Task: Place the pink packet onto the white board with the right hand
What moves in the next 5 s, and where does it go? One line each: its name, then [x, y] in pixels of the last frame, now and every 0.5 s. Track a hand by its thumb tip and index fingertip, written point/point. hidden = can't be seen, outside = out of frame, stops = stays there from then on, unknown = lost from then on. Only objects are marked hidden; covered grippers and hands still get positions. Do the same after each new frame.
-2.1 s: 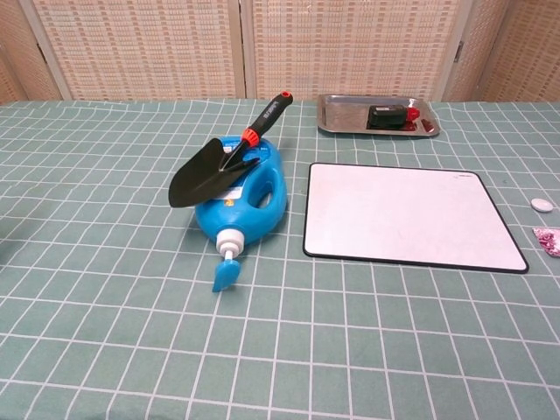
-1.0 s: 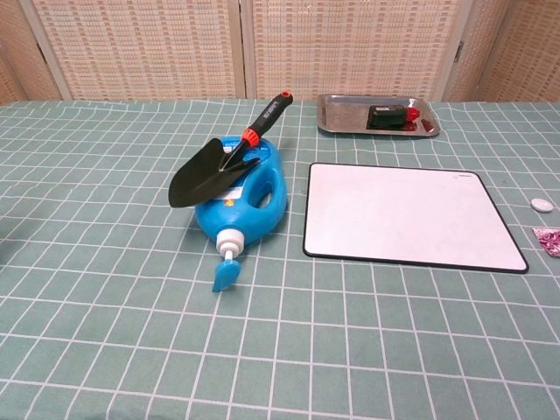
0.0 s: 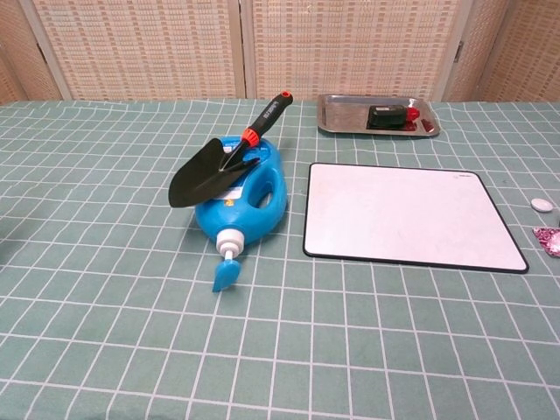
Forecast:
pink patterned packet: [558, 242] [558, 239] [539, 222] [465, 206] [419, 208] [415, 211] stops
right robot hand: outside outside [546, 224]/[521, 193] [485, 220]/[464, 192] [439, 222]/[417, 188] [459, 216]/[432, 174] [545, 204]/[531, 175] [558, 206]/[554, 185] [547, 209]/[539, 190] [544, 208]/[537, 193] [541, 212]/[536, 196]

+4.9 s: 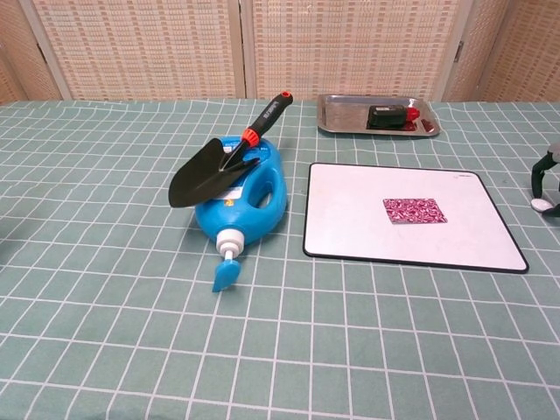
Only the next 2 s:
small white round magnet: [542, 205] [535, 202] [466, 194] [425, 204] [419, 208]
right robot hand: [543, 213]/[537, 197] [536, 210]/[531, 194] [468, 203]/[462, 186] [426, 212]/[421, 196] [423, 217]/[408, 192]

